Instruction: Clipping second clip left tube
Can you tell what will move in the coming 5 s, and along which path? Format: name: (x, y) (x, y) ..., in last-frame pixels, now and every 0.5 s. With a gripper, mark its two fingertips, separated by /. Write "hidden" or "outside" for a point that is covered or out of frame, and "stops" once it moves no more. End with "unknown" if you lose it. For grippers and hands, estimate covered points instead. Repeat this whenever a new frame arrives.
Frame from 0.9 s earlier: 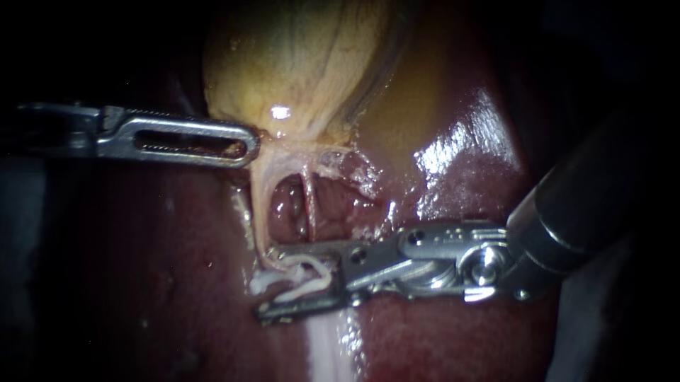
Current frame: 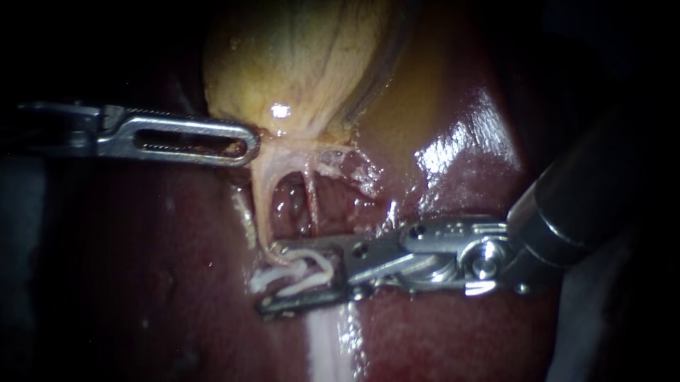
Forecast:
white surgical clip: (301, 272) (303, 266) (305, 263) (306, 260) (307, 256) (307, 255) (303, 257) (293, 265) (286, 267) (281, 268) (275, 270)
right gripper: (258, 309)/(271, 247) (260, 304)/(273, 241) (262, 300)/(275, 236) (263, 297)/(275, 234) (264, 294)/(276, 232) (265, 290)/(277, 231) (261, 293)/(273, 234) (251, 303)/(262, 243) (244, 305)/(256, 246) (238, 305)/(251, 246) (235, 291)/(242, 260)

